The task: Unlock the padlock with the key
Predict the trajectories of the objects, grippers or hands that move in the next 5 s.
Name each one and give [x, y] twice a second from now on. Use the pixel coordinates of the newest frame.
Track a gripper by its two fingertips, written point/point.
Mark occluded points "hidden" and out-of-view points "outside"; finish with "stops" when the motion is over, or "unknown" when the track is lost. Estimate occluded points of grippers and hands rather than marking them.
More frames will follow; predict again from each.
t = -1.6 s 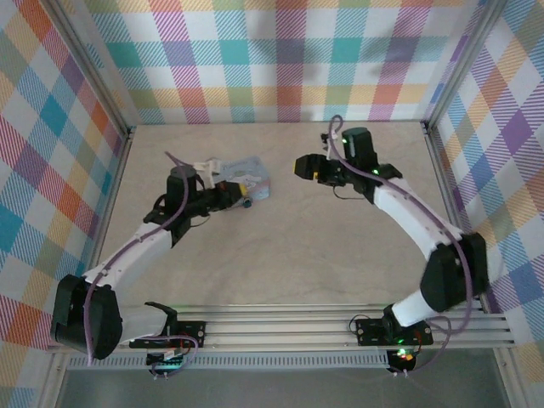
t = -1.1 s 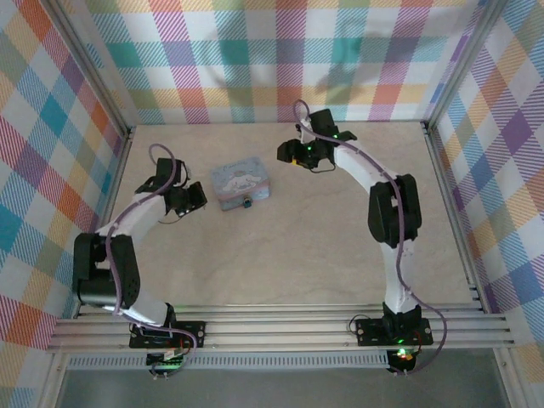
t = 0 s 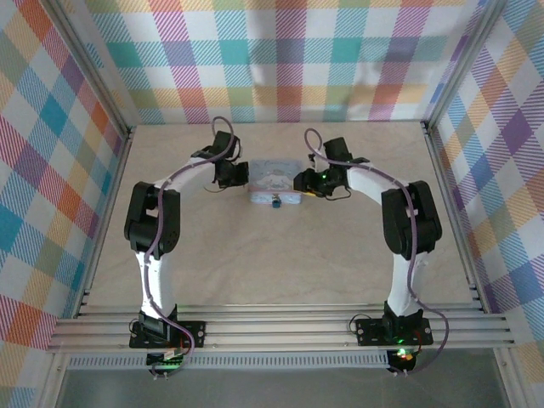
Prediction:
light blue tin box: [275, 181] [282, 182] [289, 184] [292, 184] [292, 184] [292, 184] [291, 184] [289, 181] [287, 178] stops
small silver key: hidden hidden [235, 218] [238, 220] [243, 221] stops
robot's left gripper: [245, 180]/[245, 180] [255, 183]/[255, 183] [234, 196]/[234, 196] [235, 221]/[235, 221] [240, 219]/[240, 219] stops
robot's right gripper: [293, 188]/[302, 191] [312, 179]/[327, 183] [286, 219]/[301, 219] [279, 207]/[292, 207] [285, 206]/[296, 205] [287, 206]/[299, 206] [288, 207]/[300, 207] [287, 200]/[296, 199] stops

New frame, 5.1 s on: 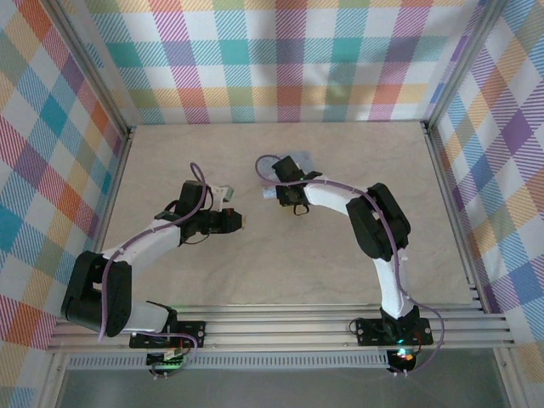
light blue tin box: [286, 175] [285, 179] [283, 182] [291, 189] stops
small silver key: [245, 222] [258, 226] [270, 229] [278, 220] [284, 215] stops
robot's left gripper: [244, 222]/[244, 222] [248, 231]/[248, 231] [268, 231]/[268, 231] [277, 223]/[277, 223] [282, 219]/[282, 219] [281, 215]/[281, 215] stops

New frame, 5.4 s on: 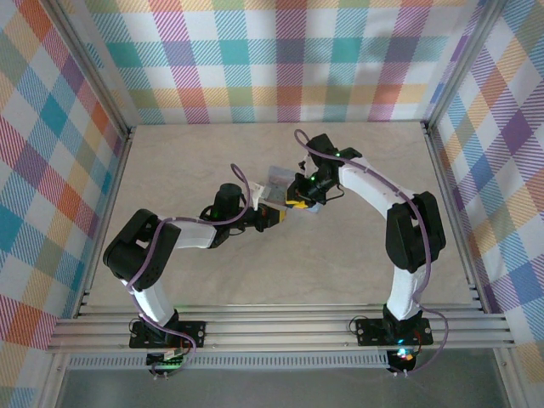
robot's left gripper: [283, 213]/[283, 213] [283, 210]/[283, 210] [285, 208]/[285, 208] [286, 208]/[286, 208] [284, 218]/[284, 218] [276, 221]/[281, 222] [270, 219]/[274, 219] [274, 217]/[277, 216] [277, 215]/[280, 215] [282, 214]/[282, 214] [282, 220]/[282, 220]
robot's right gripper: [288, 202]/[293, 204] [289, 201]/[293, 203] [289, 200]/[293, 202] [289, 202]/[293, 204] [286, 211]/[290, 213] [283, 209]/[287, 211] [283, 209]/[287, 211] [283, 209]/[286, 211] [283, 209]/[287, 211] [284, 208]/[288, 210] [285, 213]/[291, 216]

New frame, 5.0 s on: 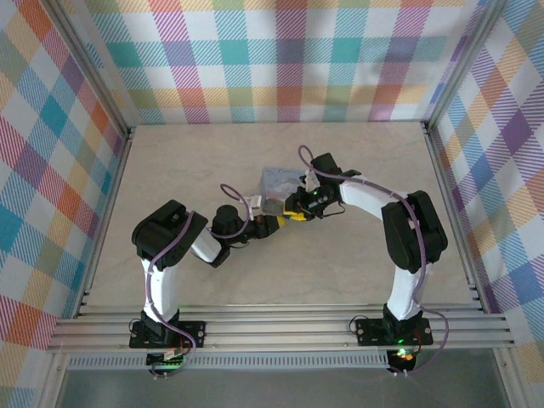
robot's right gripper: [285, 212]/[291, 216] [289, 219]/[299, 225] [280, 216]/[292, 223] [277, 212]/[289, 220] [273, 213]/[283, 219] [278, 216]/[282, 218] [280, 217]/[284, 219] [275, 218]/[287, 224] [278, 219]/[291, 226] [282, 218]/[294, 227] [283, 215]/[293, 225]

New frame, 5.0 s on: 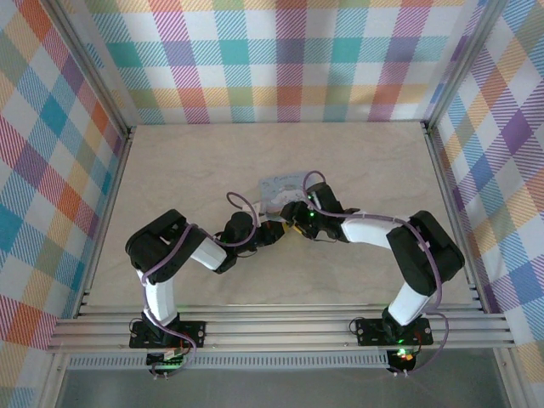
robot's left gripper: [284, 226]/[284, 226] [285, 225]/[285, 225] [285, 222]/[285, 222] [285, 221]/[285, 221] [285, 220]/[285, 220] [285, 220]/[285, 220] [285, 220]/[285, 220] [281, 224]/[284, 220] [273, 231]/[277, 227] [267, 228]/[271, 225] [257, 225]/[261, 223]
robot's right gripper: [282, 216]/[293, 225] [288, 222]/[295, 230] [287, 219]/[291, 224] [285, 217]/[293, 225] [287, 212]/[296, 223] [285, 212]/[292, 221] [287, 215]/[287, 216] [290, 217]/[291, 217] [305, 220]/[307, 219] [301, 228]/[302, 227] [293, 225]/[294, 224]

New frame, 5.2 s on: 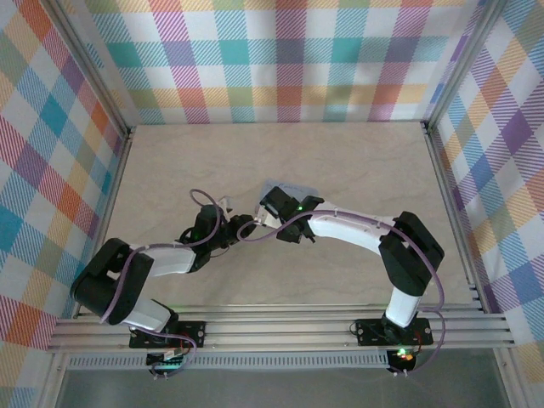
light blue tin box: [287, 205] [284, 204] [281, 202] [279, 199] stops
robot's left gripper: [250, 223]/[254, 221] [245, 228]/[250, 226] [242, 226]/[247, 224] [241, 228]/[246, 226] [239, 227]/[244, 225] [221, 224]/[244, 218] [233, 210]/[258, 206] [256, 203]/[281, 203] [255, 199]/[281, 200] [205, 167]/[237, 170] [163, 197]/[195, 194]
robot's right gripper: [289, 225]/[289, 223] [283, 224]/[284, 222] [282, 222]/[282, 220] [278, 218]/[279, 216] [273, 219]/[273, 217] [261, 200]/[262, 198] [339, 174]/[341, 173] [381, 192]/[383, 193] [376, 195]/[397, 198] [375, 186]/[403, 192] [361, 197]/[389, 198]

